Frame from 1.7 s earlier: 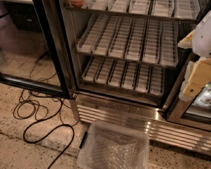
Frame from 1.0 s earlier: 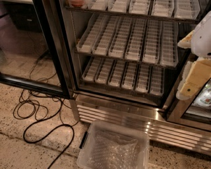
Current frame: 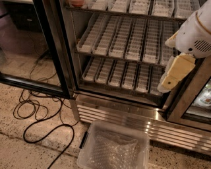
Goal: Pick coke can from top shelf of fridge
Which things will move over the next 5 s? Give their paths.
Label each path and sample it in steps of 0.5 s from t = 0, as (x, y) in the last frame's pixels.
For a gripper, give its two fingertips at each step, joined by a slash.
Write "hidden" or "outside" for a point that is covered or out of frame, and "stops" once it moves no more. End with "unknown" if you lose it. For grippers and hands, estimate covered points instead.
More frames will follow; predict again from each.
robot gripper: (162, 90)/(166, 43) (133, 82)/(148, 42) (117, 73)/(139, 39) (107, 67)/(133, 36) (88, 60)/(114, 31) (84, 55)/(109, 29) (82, 53)/(106, 28) (77, 48)/(102, 26) (73, 39)/(99, 21) (72, 32)/(97, 17) (69, 25)/(95, 12)

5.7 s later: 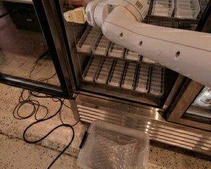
robot gripper: (65, 16)/(92, 6) (60, 7)/(87, 1) (53, 0)/(82, 0) (49, 0)/(79, 0) (46, 0)/(76, 0) (46, 0)/(76, 0) (54, 1)/(84, 0) (61, 1)/(89, 0) outside outside outside

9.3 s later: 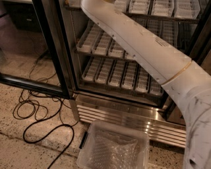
red coke can: hidden hidden hidden hidden hidden hidden hidden (109, 5) (109, 8) (111, 23) (113, 38)
robot gripper: outside outside outside outside outside outside (104, 0)/(118, 1) (103, 1)/(117, 11) (102, 3)/(116, 13) (104, 17)/(119, 27) (107, 31)/(123, 41)

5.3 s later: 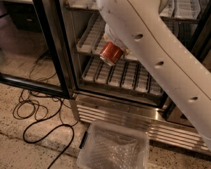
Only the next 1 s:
red coke can: (115, 49) (115, 52) (113, 64)
robot gripper: (108, 40)/(125, 50) (108, 44)/(125, 54) (106, 55)/(124, 67)

